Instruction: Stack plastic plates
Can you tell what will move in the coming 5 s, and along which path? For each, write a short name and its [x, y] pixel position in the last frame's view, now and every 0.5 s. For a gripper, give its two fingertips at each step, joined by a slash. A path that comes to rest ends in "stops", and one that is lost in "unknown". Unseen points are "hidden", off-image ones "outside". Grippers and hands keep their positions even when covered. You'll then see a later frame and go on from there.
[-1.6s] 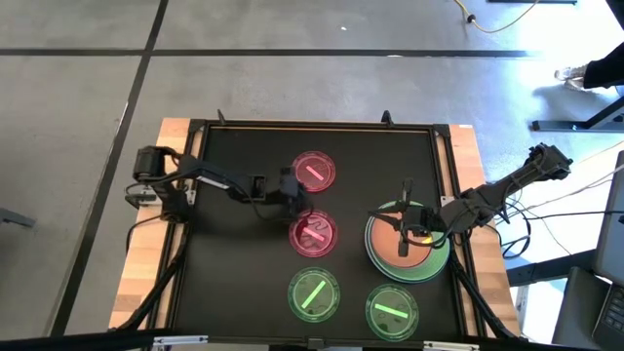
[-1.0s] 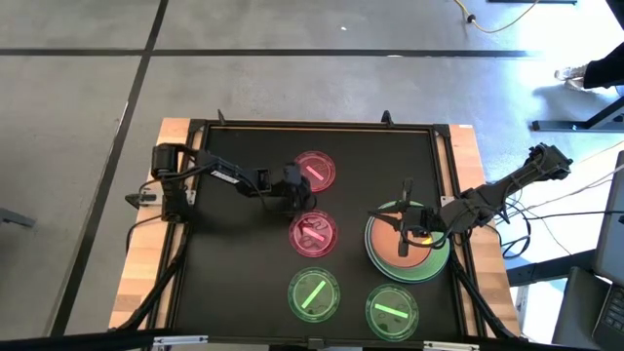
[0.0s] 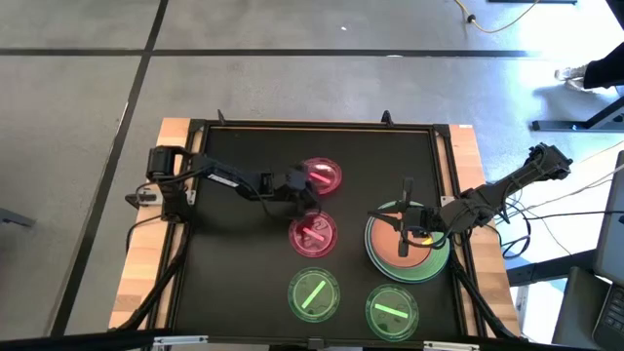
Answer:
translucent pink plate: [320, 177] [344, 204] [371, 223] [390, 234] [401, 241] stops
left gripper: [311, 182]/[308, 186] [331, 209]/[328, 212] [355, 227]/[353, 231] [376, 244]/[373, 247] [377, 249]/[374, 254] [350, 238]/[346, 250] [322, 227]/[319, 245] [312, 228]/[306, 243] [305, 233]/[299, 241] [302, 234]/[300, 238] [306, 233]/[304, 236]

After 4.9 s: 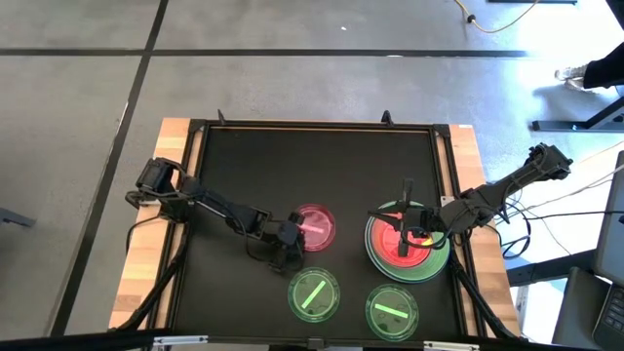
translucent pink plate: [311, 227] [330, 227] [349, 227] [368, 230] [386, 236] [401, 241] stops
translucent green plate: [314, 294] [314, 294] [314, 294] [314, 294] [314, 294] [314, 294] [314, 294] [314, 294] [314, 294] [316, 290] [315, 281]
left gripper: [303, 232]/[301, 236] [319, 235]/[317, 239] [335, 237]/[334, 241] [353, 242]/[351, 246] [372, 249]/[370, 253] [386, 251]/[384, 258] [348, 233]/[347, 245] [308, 231]/[306, 240] [290, 247]/[288, 255] [282, 261]/[279, 270] [279, 265]/[276, 274]
right gripper: [369, 212]/[369, 214] [369, 212]/[369, 214] [369, 212]/[369, 214] [369, 212]/[369, 214] [369, 212]/[369, 214] [369, 212]/[369, 214] [367, 213]/[367, 216] [350, 226]/[350, 230] [331, 250]/[334, 259] [326, 269]/[331, 278] [327, 272]/[330, 277]

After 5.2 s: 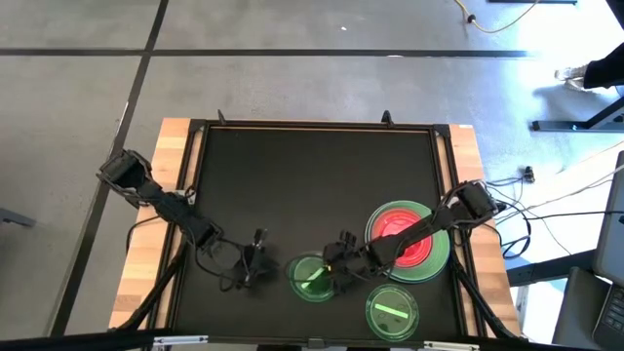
translucent green plate: [314, 277] [315, 273] [316, 269] [317, 267] [323, 266] [343, 258] [370, 248] [394, 242] [399, 241] stops
right gripper: [327, 270]/[330, 274] [327, 264]/[330, 267] [327, 258]/[330, 262] [329, 258]/[331, 262] [335, 257]/[338, 261] [356, 251]/[359, 255] [383, 244]/[385, 248] [406, 241]/[408, 245] [410, 240]/[413, 246] [399, 241]/[406, 252] [384, 261]/[391, 273]

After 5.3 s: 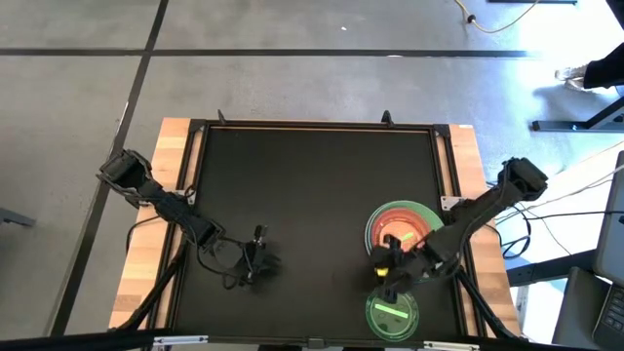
translucent green plate: [392, 312] [392, 312] [391, 311] [386, 307] [380, 304] [385, 281] [398, 249] stops
left gripper: [281, 258]/[279, 267] [281, 258]/[279, 267] [281, 258]/[279, 267] [281, 258]/[279, 267] [281, 258]/[279, 267] [281, 258]/[279, 267] [281, 258]/[279, 267] [281, 258]/[279, 267] [280, 252]/[278, 261] [275, 234]/[272, 242] [266, 214]/[264, 219]
right gripper: [374, 276]/[382, 288] [378, 290]/[387, 302] [382, 301]/[391, 312] [386, 300]/[393, 308] [390, 298]/[394, 304] [401, 279]/[403, 283] [414, 250]/[416, 254] [413, 247]/[416, 253] [408, 244]/[412, 253] [401, 233]/[405, 242] [394, 217]/[397, 224]

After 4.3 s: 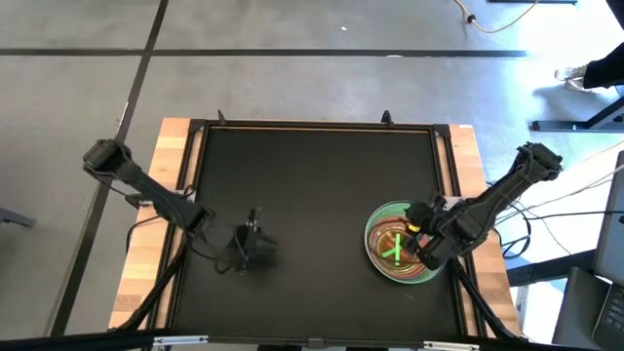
left gripper: [279, 243]/[276, 252] [270, 222]/[267, 228] [261, 201]/[259, 205] [252, 184]/[251, 186] stops
right gripper: [404, 239]/[409, 250] [397, 224]/[401, 231] [390, 208]/[393, 213] [386, 195]/[387, 198] [392, 190]/[393, 192] stops

